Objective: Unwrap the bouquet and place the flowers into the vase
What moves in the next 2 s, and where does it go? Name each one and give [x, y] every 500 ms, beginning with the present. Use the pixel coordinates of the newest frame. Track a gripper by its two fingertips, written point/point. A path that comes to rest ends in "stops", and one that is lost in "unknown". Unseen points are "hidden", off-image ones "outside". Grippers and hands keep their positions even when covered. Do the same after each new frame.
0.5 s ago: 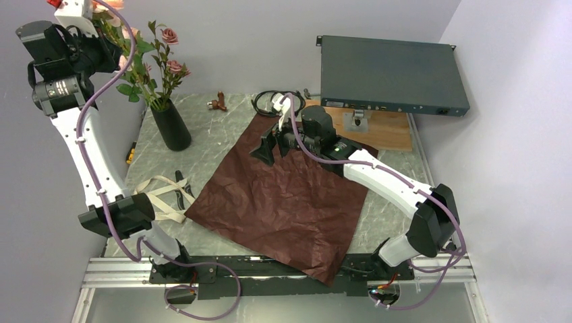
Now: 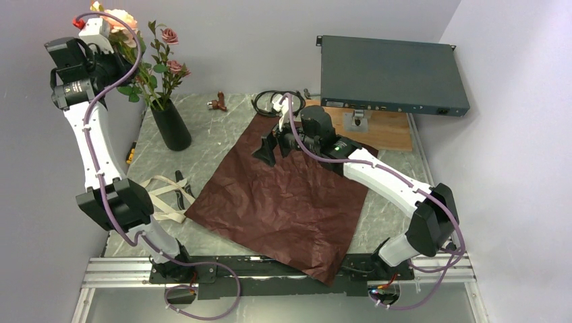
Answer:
peach flower bunch with green stems: [123, 45] [131, 53] [135, 55] stops
robot's left gripper: [138, 69]/[138, 69] [148, 86]/[148, 86] [151, 96]/[155, 96] [151, 109]/[166, 106] [167, 121]/[189, 120]
robot's right gripper: [253, 154]/[268, 135] [254, 152]/[269, 135] [263, 144]/[279, 128] [273, 137]/[290, 121] [295, 124]/[315, 109]

